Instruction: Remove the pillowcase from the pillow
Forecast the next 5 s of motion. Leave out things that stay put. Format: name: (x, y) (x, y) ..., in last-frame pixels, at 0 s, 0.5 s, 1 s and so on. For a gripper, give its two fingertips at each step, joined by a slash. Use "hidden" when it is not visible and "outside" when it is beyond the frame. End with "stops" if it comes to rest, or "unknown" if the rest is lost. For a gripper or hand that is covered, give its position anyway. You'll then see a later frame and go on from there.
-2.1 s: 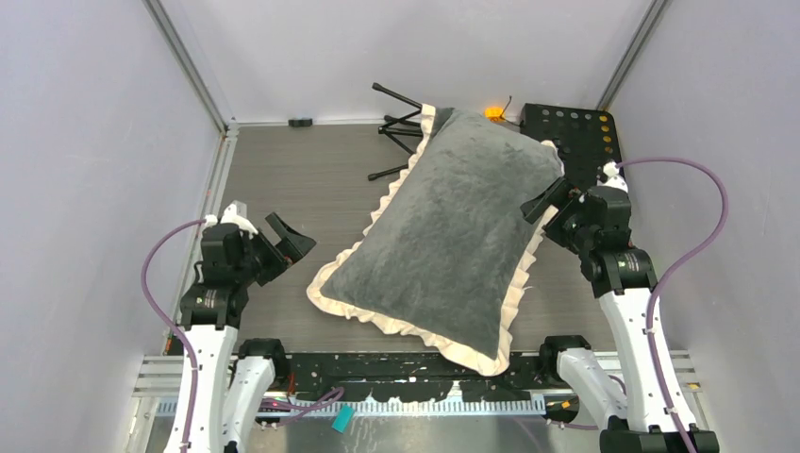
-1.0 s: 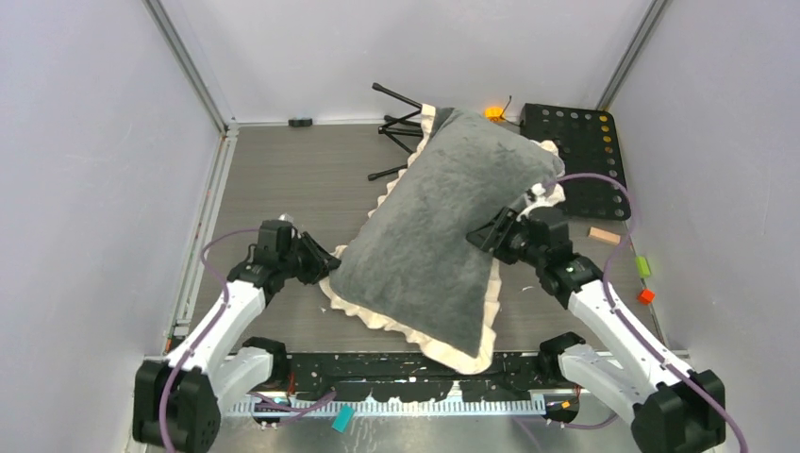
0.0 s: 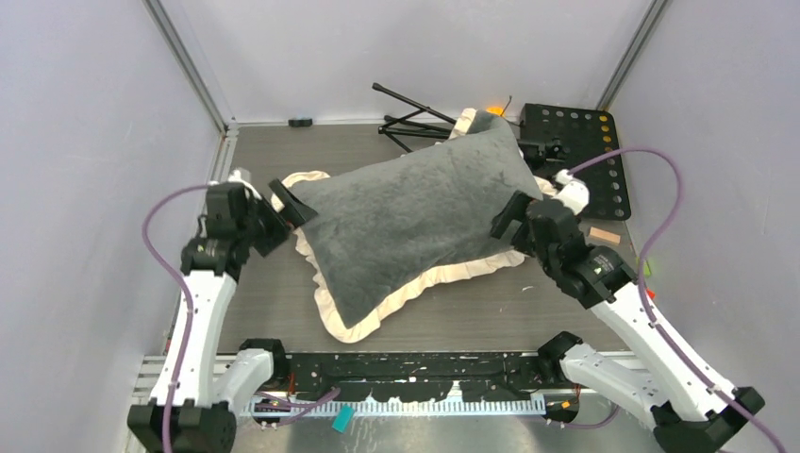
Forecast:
gray and cream ruffled pillowcase: (411, 223) (411, 223) (411, 223) (400, 204) (392, 210) (391, 209) (391, 201) (388, 189) (386, 213) (377, 208) (374, 202)
robot's left gripper: (290, 236)/(316, 213) (320, 298)/(348, 279) (332, 306)/(345, 294) (291, 240)/(292, 239) (265, 263)/(286, 236) (266, 294)/(287, 264) (280, 263)/(289, 245) (265, 207)/(266, 206) (236, 181)/(237, 180) (243, 150)/(260, 127) (249, 151)/(281, 127)
robot's right gripper: (495, 220)/(531, 235) (505, 220)/(537, 237) (491, 222)/(516, 234) (496, 228)/(528, 242) (489, 248)/(519, 263) (473, 243)/(499, 255) (471, 231)/(481, 237) (483, 186)/(483, 186) (501, 177)/(501, 177) (469, 121)/(491, 138) (492, 136)/(523, 149)

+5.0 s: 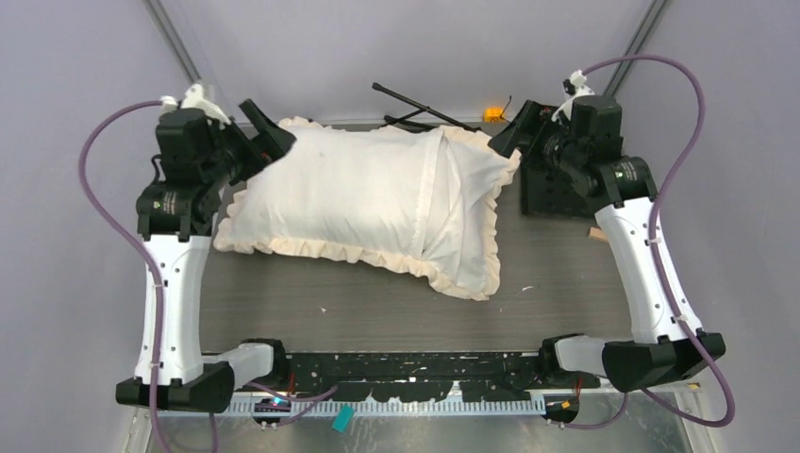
gray and cream ruffled pillowcase: (374, 201) (374, 201) (374, 201) (373, 204) (362, 208) (356, 208) (356, 208) (355, 208) (353, 209) (349, 213) (342, 223)
robot's left gripper: (263, 157)/(297, 136) (346, 186)/(386, 188) (392, 177)/(429, 189) (406, 187)/(437, 197) (369, 198)/(378, 199) (361, 201)/(391, 210) (405, 208)/(440, 224) (405, 218)/(417, 221) (403, 210)/(404, 210) (393, 200)/(394, 200) (371, 217)/(373, 217)
robot's right gripper: (490, 143)/(520, 156) (449, 193)/(476, 200) (450, 203)/(475, 209) (468, 223)/(475, 225) (457, 242)/(466, 244) (445, 246)/(462, 249) (450, 243)/(457, 245) (453, 248)/(457, 250) (449, 252)/(454, 254) (448, 255)/(456, 258) (444, 243)/(470, 244)

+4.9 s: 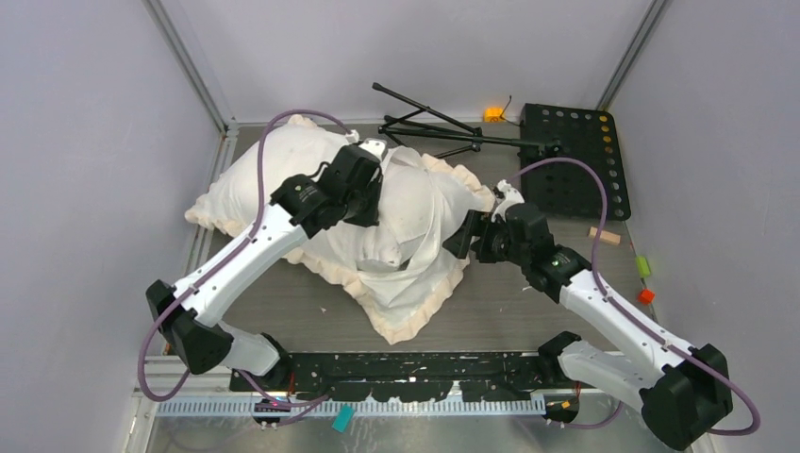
gray and cream ruffled pillowcase: (342, 223) (336, 225) (332, 226) (331, 227) (331, 228) (328, 228) (328, 229) (328, 229) (335, 228) (372, 224) (360, 222)
white pillow: (345, 205) (340, 208) (338, 210) (341, 208) (344, 207) (347, 210) (350, 219) (351, 219) (360, 217) (402, 212) (394, 206)
robot's left gripper: (374, 214)/(375, 214) (363, 228)/(364, 229) (361, 237)/(362, 238) (348, 229)/(349, 229) (348, 229)/(349, 229) (383, 220)/(384, 220) (356, 190)/(392, 197) (348, 220)/(381, 229) (333, 218)/(342, 217) (325, 216)/(340, 210) (362, 261)/(391, 260)
robot's right gripper: (445, 244)/(470, 246) (426, 252)/(451, 250) (427, 238)/(447, 238) (459, 228)/(476, 232) (452, 230)/(473, 236) (469, 217)/(500, 226) (450, 218)/(473, 240) (424, 234)/(446, 252) (452, 230)/(453, 230) (487, 220)/(488, 221) (474, 198)/(475, 200)

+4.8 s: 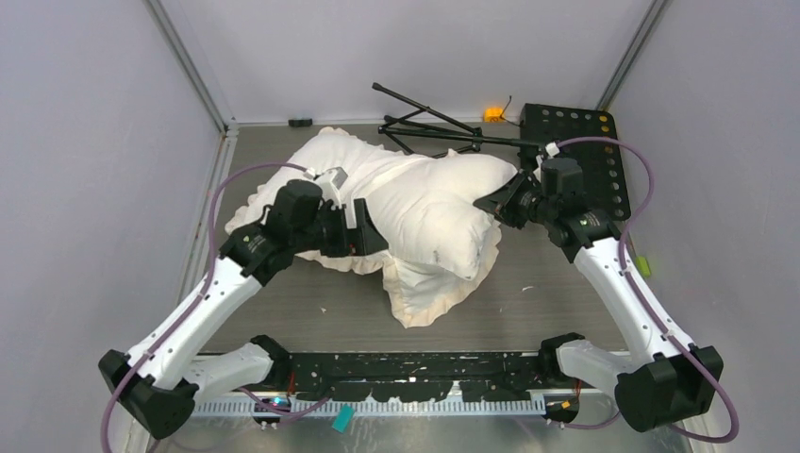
gray and cream ruffled pillowcase: (361, 223) (358, 219) (358, 218) (362, 206) (342, 199) (336, 194) (337, 193) (340, 192) (341, 191) (334, 213) (339, 204)
white pillow: (395, 206) (391, 204) (391, 202) (400, 194) (378, 199) (369, 203) (371, 202) (374, 200) (374, 200) (388, 201) (399, 207)
robot's left gripper: (357, 244)/(386, 242) (371, 282)/(392, 277) (374, 264)/(375, 264) (318, 238)/(319, 238) (304, 200)/(304, 199) (309, 185)/(310, 184) (315, 183)/(316, 183) (330, 184)/(331, 184) (327, 180)/(327, 180) (298, 148)/(299, 148) (313, 142)/(334, 137)
robot's right gripper: (477, 205)/(478, 206) (470, 196)/(471, 197) (472, 193)/(474, 194) (494, 190)/(496, 192) (486, 193)/(500, 202) (459, 193)/(487, 192) (408, 233)/(438, 214) (381, 260)/(412, 232) (402, 252)/(419, 238) (463, 186)/(464, 186) (472, 192)/(473, 192)

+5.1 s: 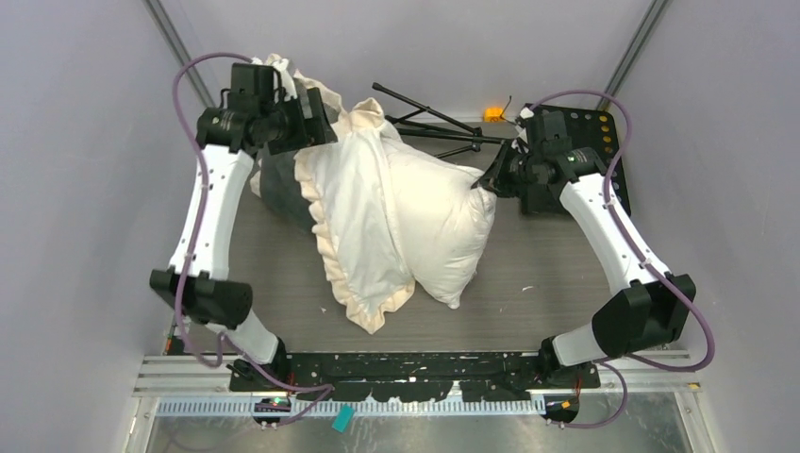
gray and cream ruffled pillowcase: (340, 200) (347, 187) (353, 183) (370, 177) (368, 176) (362, 175) (339, 205) (340, 212) stops
white pillow: (402, 209) (407, 202) (416, 201) (427, 197) (428, 196) (430, 196) (429, 208) (423, 225) stops
robot's left gripper: (305, 145)/(338, 138) (308, 223)/(342, 216) (338, 224)/(358, 217) (346, 200)/(364, 194) (364, 212)/(375, 207) (339, 178)/(339, 177) (276, 178)/(277, 177) (276, 197)/(307, 181) (336, 198)/(376, 201) (370, 193)/(409, 203) (345, 198)/(361, 200)
robot's right gripper: (474, 190)/(475, 191) (474, 189)/(476, 190) (476, 180)/(506, 190) (477, 227)/(504, 239) (454, 241)/(480, 252) (470, 240)/(470, 240) (526, 220)/(527, 220) (503, 211)/(535, 222) (470, 228)/(504, 232) (469, 229)/(503, 232) (484, 233)/(485, 234)

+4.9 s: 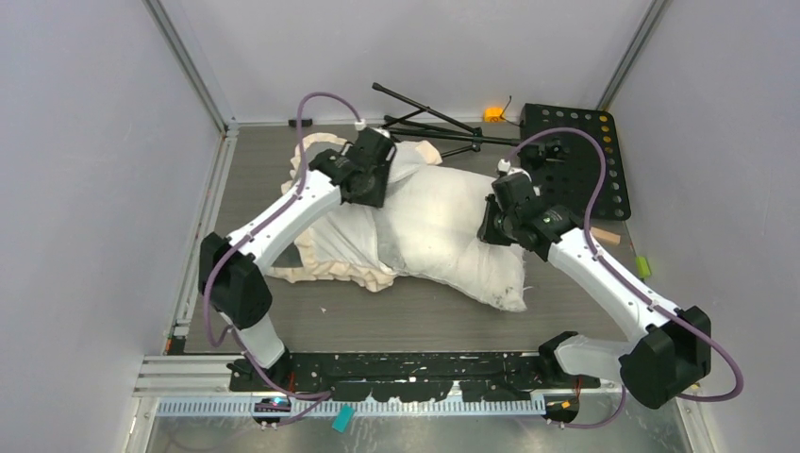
gray and cream ruffled pillowcase: (338, 213) (324, 219) (314, 223) (314, 223) (316, 220) (316, 220) (316, 220) (316, 219) (316, 217) stops
robot's left gripper: (355, 197)/(375, 200) (312, 205)/(323, 203) (302, 206)/(325, 203) (305, 193)/(341, 192) (312, 255)/(351, 253) (329, 277)/(363, 263) (342, 262)/(370, 244) (343, 261)/(351, 256) (315, 255)/(316, 254) (299, 224)/(300, 224) (325, 214)/(325, 214)
robot's right gripper: (482, 234)/(487, 235) (491, 230)/(491, 230) (476, 213)/(512, 217) (448, 200)/(483, 201) (442, 228)/(477, 225) (458, 248)/(493, 246) (450, 267)/(484, 264) (458, 264)/(467, 264) (485, 236)/(486, 236) (499, 214)/(501, 214) (443, 231)/(475, 215)

